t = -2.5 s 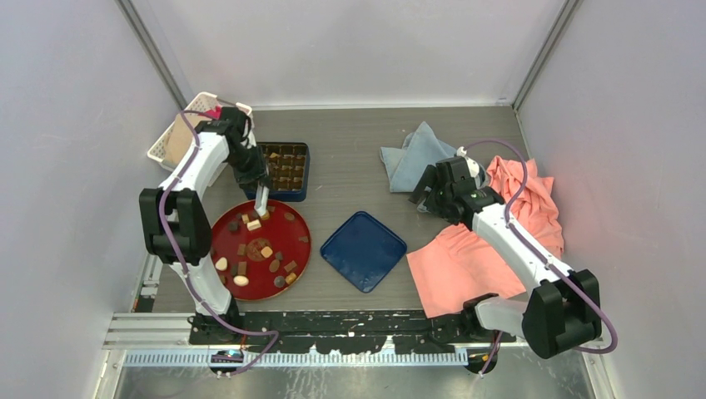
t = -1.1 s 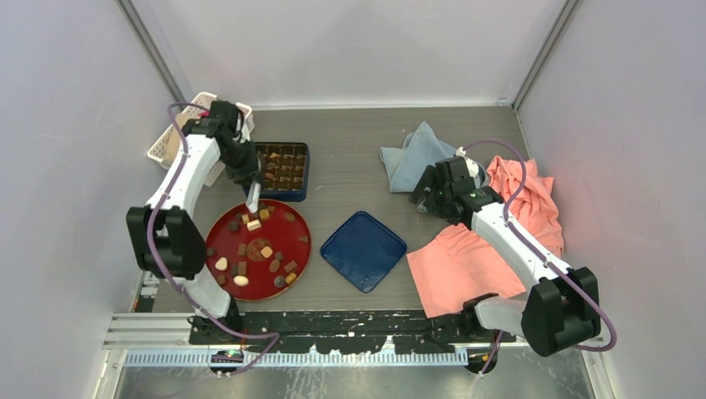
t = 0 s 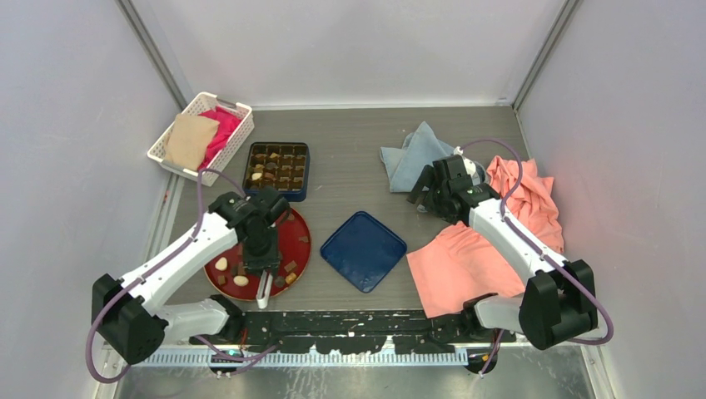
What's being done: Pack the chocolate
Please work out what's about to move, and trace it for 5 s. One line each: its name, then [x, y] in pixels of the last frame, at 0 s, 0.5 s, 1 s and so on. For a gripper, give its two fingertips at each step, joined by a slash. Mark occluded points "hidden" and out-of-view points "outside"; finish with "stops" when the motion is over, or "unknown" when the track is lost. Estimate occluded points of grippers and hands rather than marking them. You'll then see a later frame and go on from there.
metal tongs: [264, 288] [267, 288] [268, 281] [265, 257] [261, 232] [259, 213] [257, 201] [254, 200] [253, 203] stops
robot's left gripper: [264, 276]/[274, 275] [266, 275]/[278, 274] [267, 279]/[281, 277] [272, 279]/[283, 277] [268, 254]/[278, 252] [259, 198]/[268, 194] [259, 187]/[267, 183] [254, 193]/[262, 190] [254, 196]/[262, 193] [255, 201]/[263, 199] [255, 203]/[263, 200]

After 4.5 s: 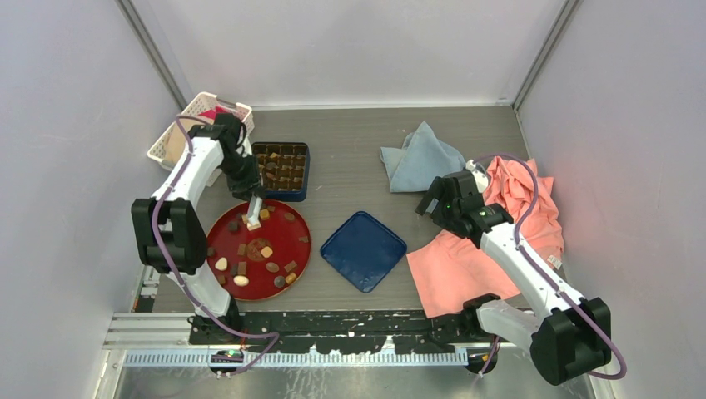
metal tongs: [254, 208] [254, 208] [254, 208] [254, 220] [254, 249] [262, 258] [274, 261] [285, 264] [291, 264] [288, 259] [286, 258]
robot's left gripper: [255, 201]/[263, 199] [255, 203]/[263, 200] [254, 203]/[264, 200] [252, 197]/[261, 195] [256, 226]/[264, 225] [265, 256]/[273, 255] [278, 251]/[289, 249] [282, 251]/[293, 249] [285, 251]/[298, 249] [281, 248]/[295, 246] [278, 247]/[291, 245]

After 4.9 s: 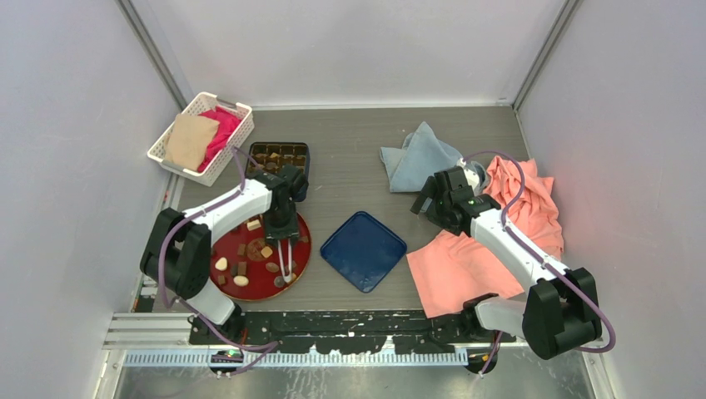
metal tongs: [286, 258] [285, 257] [283, 255] [278, 245] [275, 207] [274, 181] stops
robot's left gripper: [278, 247]/[291, 245] [280, 244]/[291, 243] [279, 243]/[289, 241] [271, 232]/[281, 230] [265, 174]/[275, 172] [272, 167]/[282, 165] [274, 173]/[283, 172] stops

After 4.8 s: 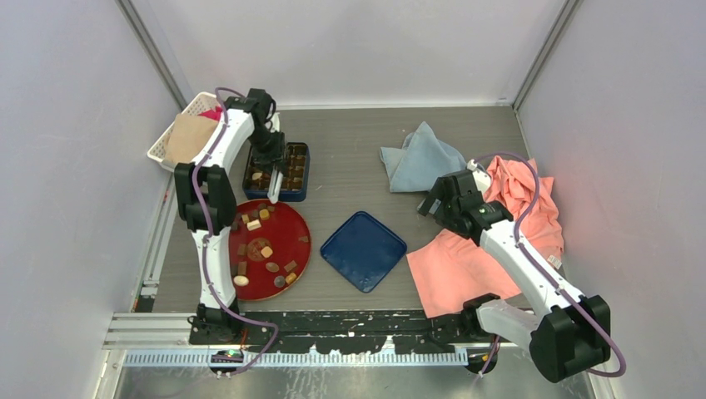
metal tongs: [276, 184] [276, 184] [276, 183] [275, 184] [257, 211] [249, 254] [253, 263] [259, 262] [266, 260] [271, 261] [273, 262]
robot's left gripper: [275, 175]/[284, 174] [276, 175]/[285, 173] [275, 174]/[286, 173] [275, 175]/[285, 173] [260, 187]/[269, 186] [246, 251]/[255, 249] [252, 250]/[260, 248] [255, 249]/[263, 247] [261, 249]/[271, 248] [264, 253]/[277, 251] [265, 250]/[278, 247]

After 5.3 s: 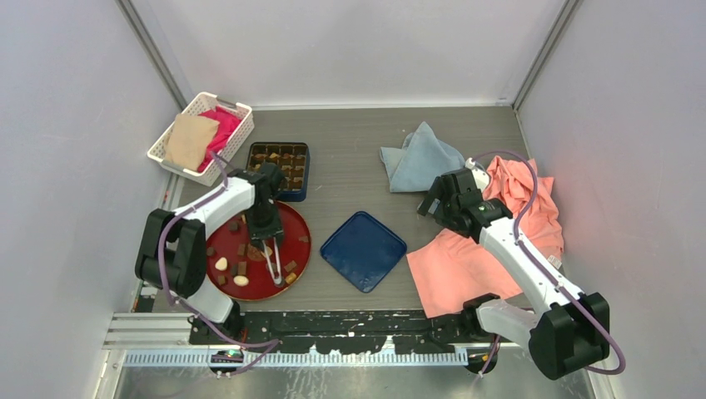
metal tongs: [272, 260] [272, 257] [270, 251] [268, 227] [276, 205] [279, 198] [279, 199] [279, 199] [280, 199] [280, 198] [271, 213]
robot's left gripper: [264, 250]/[277, 246] [266, 246]/[277, 243] [265, 240]/[276, 237] [264, 215]/[275, 213] [273, 197]/[283, 196] [277, 186]/[287, 185] [275, 187]/[285, 186] [276, 189]/[286, 188] [276, 189]/[287, 188] [278, 189]/[286, 188] [273, 195]/[275, 195]

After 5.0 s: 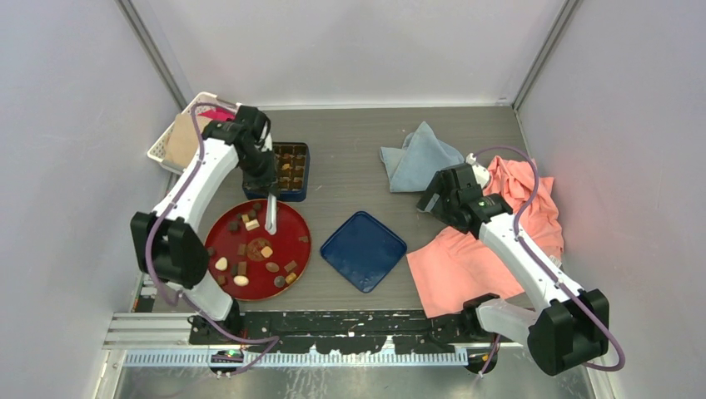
metal tongs: [271, 213] [262, 241] [254, 267] [252, 268] [247, 266] [255, 267] [264, 268] [269, 271] [263, 268] [261, 260] [263, 242]
robot's left gripper: [273, 196]/[275, 195] [256, 239]/[260, 238] [253, 253]/[260, 252] [248, 256]/[258, 255] [240, 255]/[252, 253] [251, 254]/[263, 251] [261, 257]/[272, 253] [267, 260]/[278, 257] [257, 256]/[271, 255] [262, 252]/[274, 252] [264, 242]/[273, 242]

